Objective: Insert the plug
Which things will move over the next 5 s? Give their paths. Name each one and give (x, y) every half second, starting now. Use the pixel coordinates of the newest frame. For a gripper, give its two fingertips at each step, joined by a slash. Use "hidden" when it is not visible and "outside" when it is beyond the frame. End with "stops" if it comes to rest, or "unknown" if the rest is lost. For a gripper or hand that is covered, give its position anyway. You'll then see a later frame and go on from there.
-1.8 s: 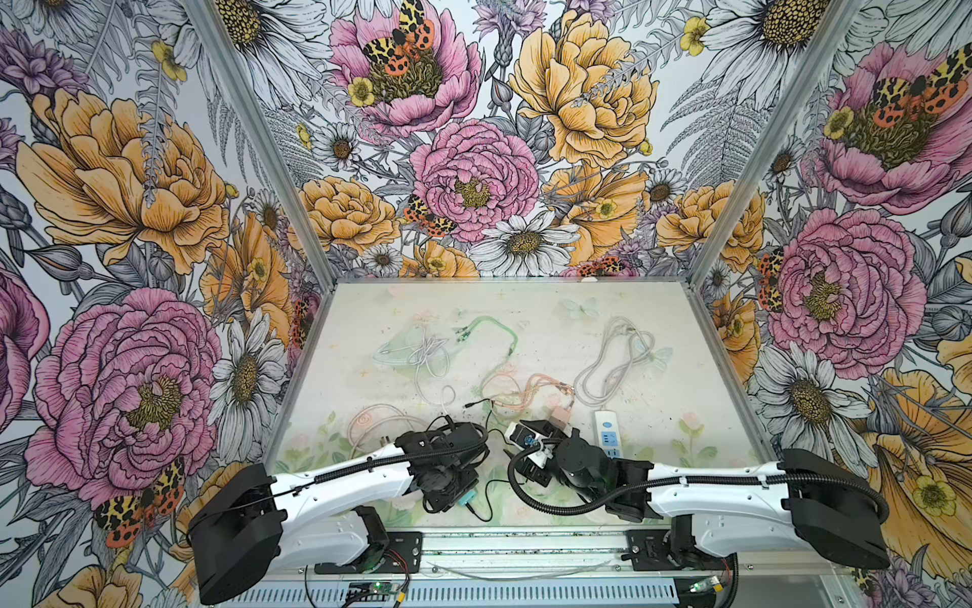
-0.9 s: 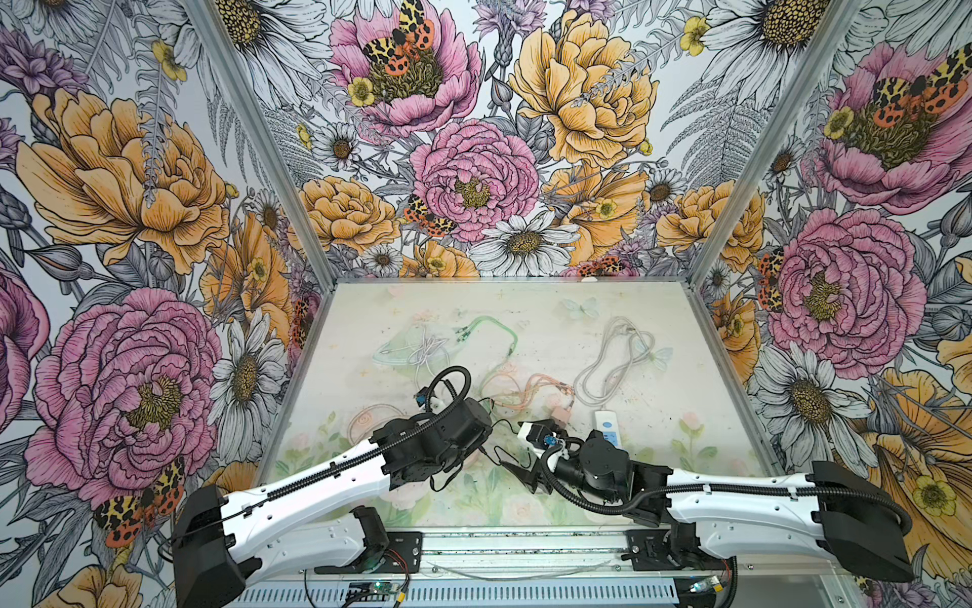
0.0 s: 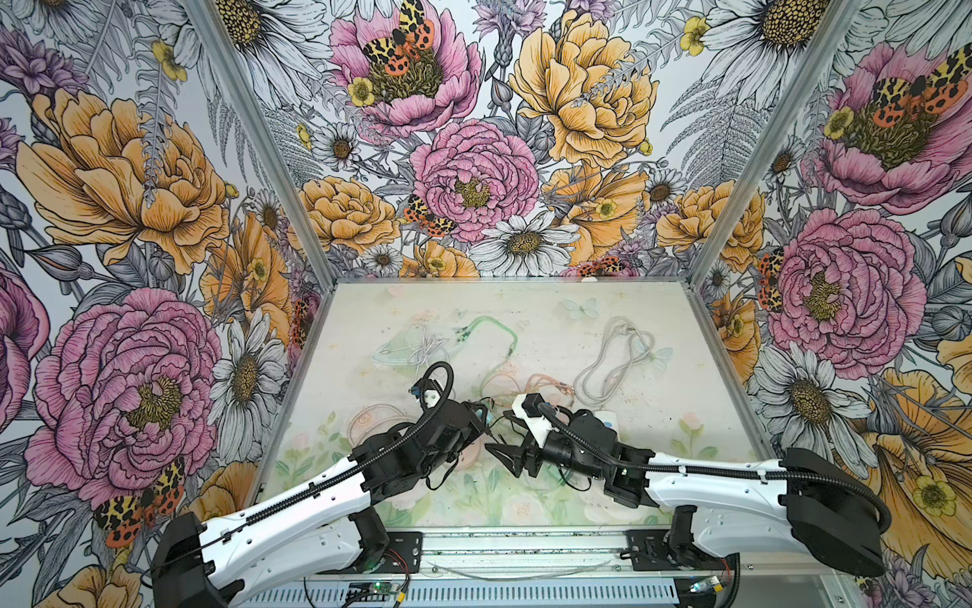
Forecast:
robot's left gripper: (473, 419)/(485, 409) (479, 414)/(490, 405) (474, 419)/(484, 409) (475, 419)/(484, 409) (475, 418)/(484, 407) (476, 417)/(484, 407) (475, 417)/(484, 406) (447, 411)/(455, 399) (418, 414)/(430, 403) (420, 416)/(434, 406) (444, 430)/(456, 420)
robot's right gripper: (486, 444)/(504, 415) (481, 436)/(499, 411) (478, 423)/(494, 404) (478, 419)/(491, 405) (478, 418)/(488, 407) (477, 419)/(487, 409) (478, 417)/(484, 411) (486, 413)/(492, 405) (491, 431)/(495, 420) (494, 441)/(496, 429) (488, 443)/(489, 431)

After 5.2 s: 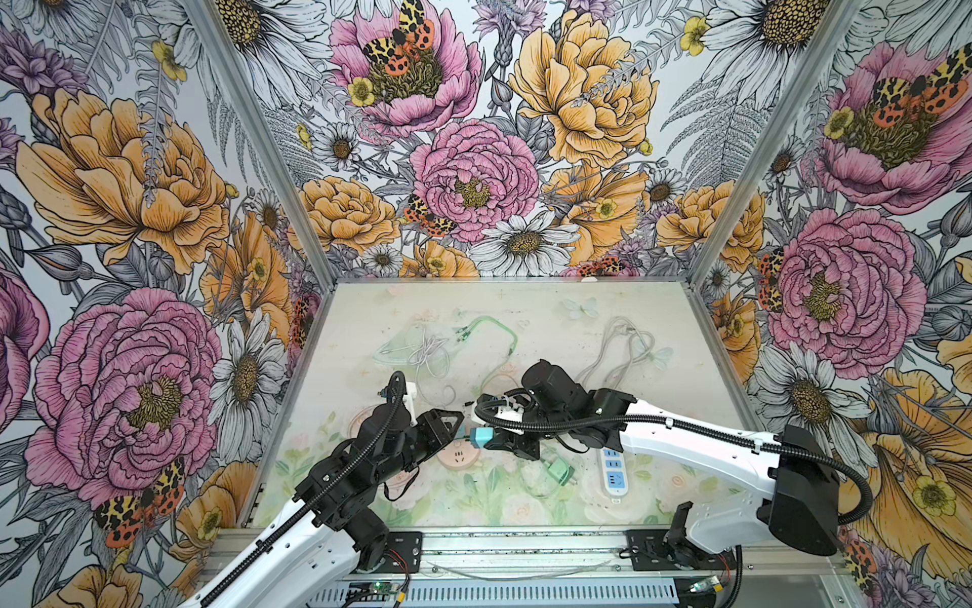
teal plug with black cable: (483, 435) (481, 430) (483, 424) (484, 416) (483, 412) (483, 411) (482, 411) (479, 414) (480, 415) (484, 412) (487, 409)
robot's left gripper: (451, 425)/(463, 416) (459, 428)/(471, 419) (468, 428)/(480, 418) (472, 422)/(481, 411) (472, 415)/(478, 405) (471, 417)/(477, 408) (470, 417)/(476, 407) (462, 416)/(467, 406) (469, 419)/(475, 408) (474, 411)/(479, 401) (476, 409)/(481, 400)
robot's right gripper: (486, 446)/(487, 434) (485, 438)/(487, 426) (483, 431)/(486, 420) (481, 424)/(485, 413) (477, 422)/(481, 410) (476, 425)/(481, 413) (474, 413)/(483, 397) (476, 424)/(487, 401) (473, 429)/(483, 406) (481, 423)/(491, 402) (479, 417)/(489, 398)

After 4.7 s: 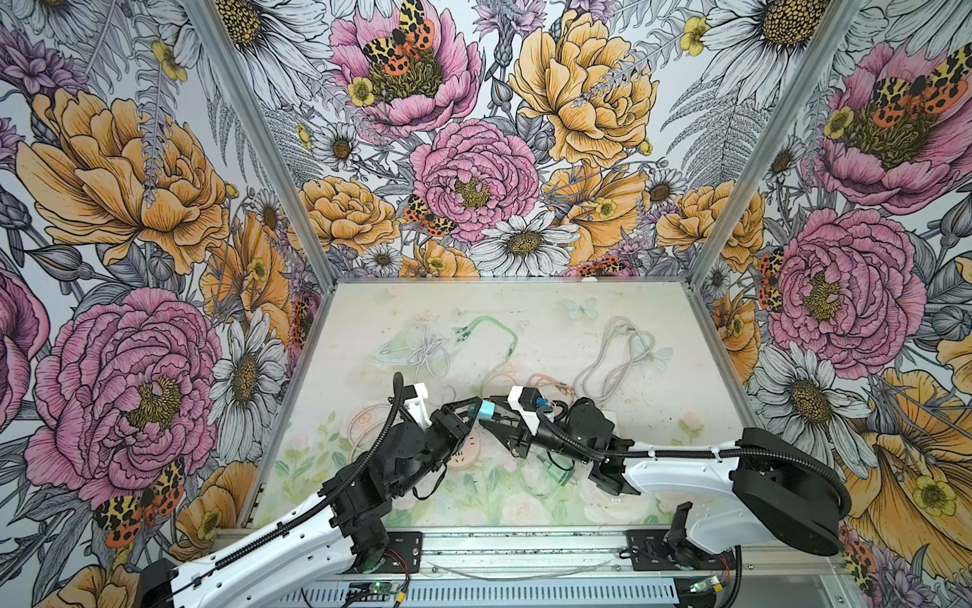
robot's left gripper: (475, 411)/(480, 401) (478, 410)/(484, 400) (479, 409)/(486, 398) (405, 404)/(419, 391) (377, 417)/(397, 402) (371, 415)/(390, 399) (368, 406)/(385, 389) (360, 400)/(375, 383) (349, 396)/(361, 379) stops
robot's right gripper: (480, 420)/(490, 399) (481, 414)/(487, 402) (483, 413)/(488, 402) (485, 419)/(490, 408) (490, 438)/(490, 425) (484, 450)/(481, 438) (471, 447)/(467, 436) stops

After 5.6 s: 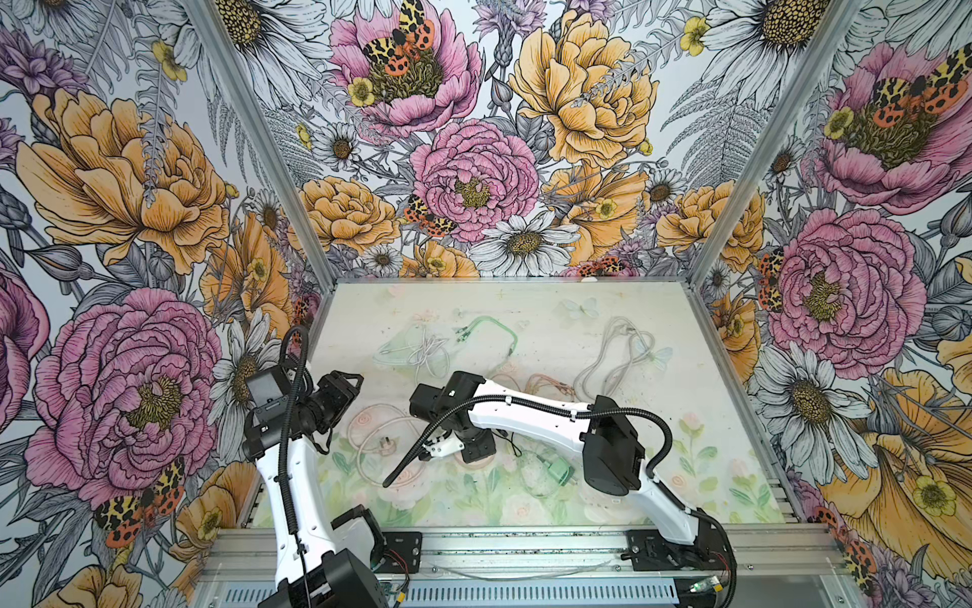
robot's left gripper: (349, 395)/(361, 378) (349, 396)/(362, 378) (354, 396)/(367, 379) (356, 396)/(369, 379) (356, 395)/(369, 379) (357, 396)/(370, 379) (357, 396)/(370, 379) (357, 396)/(370, 379) (362, 393)/(373, 380) (421, 405)/(430, 400) (452, 426)/(453, 426)
robot's right gripper: (484, 448)/(481, 437) (488, 447)/(485, 436) (486, 451)/(483, 440) (485, 453)/(482, 441) (484, 452)/(482, 441) (477, 452)/(475, 440) (473, 452)/(471, 436) (471, 452)/(469, 434) (496, 435)/(497, 415) (535, 395)/(536, 394) (540, 372)/(541, 371)

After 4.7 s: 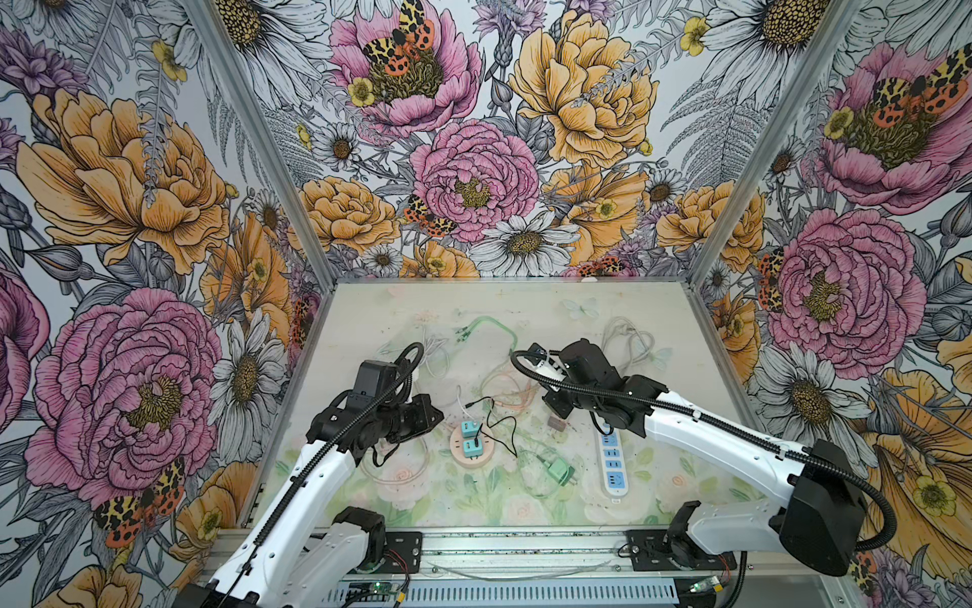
robot's left gripper: (441, 417)/(443, 416) (459, 419)/(459, 419) (467, 418)/(468, 418) (461, 421)/(462, 421) (464, 430)/(464, 430) (469, 433)/(469, 433) (469, 433)/(469, 432) (441, 424)/(452, 419) (421, 413)/(436, 406) (477, 387)/(491, 384) (522, 416)/(525, 416)
robot's right gripper: (540, 383)/(541, 382) (546, 371)/(547, 370) (547, 369)/(548, 368) (550, 371)/(550, 371) (551, 371)/(552, 371) (551, 371)/(552, 371) (551, 371)/(552, 371) (549, 373)/(554, 369) (551, 372)/(560, 366) (551, 380)/(558, 376) (578, 371)/(586, 369)

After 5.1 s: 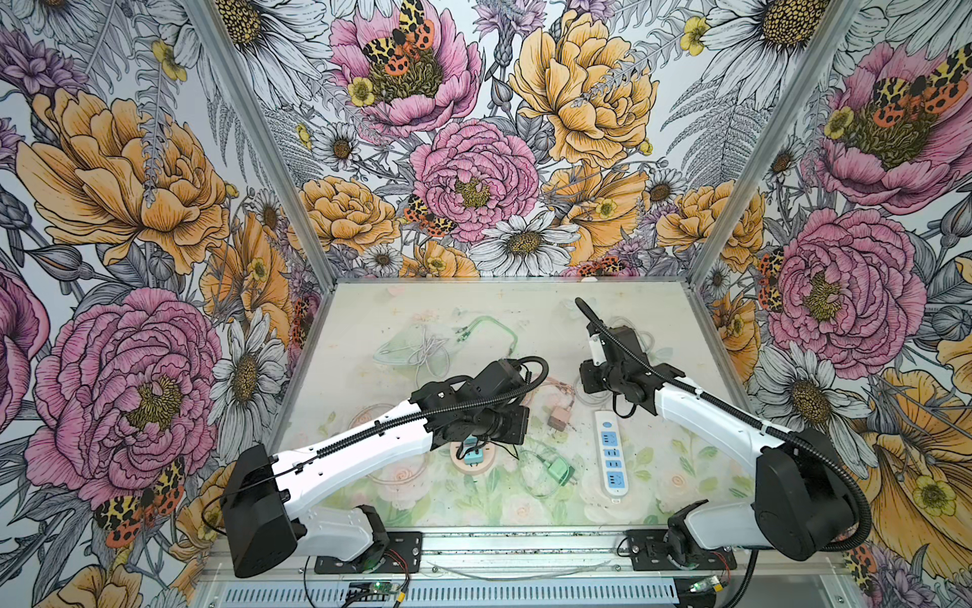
teal plug with black cable: (472, 453) (472, 454) (470, 453) (462, 453) hidden hidden (428, 445) stops
round pink power socket: (472, 451) (472, 451) (470, 451) (460, 450) (431, 444) stops
robot's left gripper: (524, 428)/(526, 429) (524, 463)/(524, 463) (506, 459)/(509, 459) (491, 451)/(494, 451) (457, 438)/(459, 438) (469, 445)/(477, 445) (455, 417)/(466, 417) (464, 405)/(476, 405) (434, 412)/(448, 409) (428, 415)/(444, 412) (424, 416)/(439, 412)
robot's right gripper: (581, 371)/(588, 369) (579, 371)/(587, 370) (579, 374)/(586, 372) (580, 376)/(587, 375) (579, 377)/(586, 375) (578, 377)/(588, 375) (579, 378)/(591, 376) (542, 383)/(558, 377) (511, 386)/(529, 376) (503, 380)/(520, 371) (518, 363)/(519, 363)

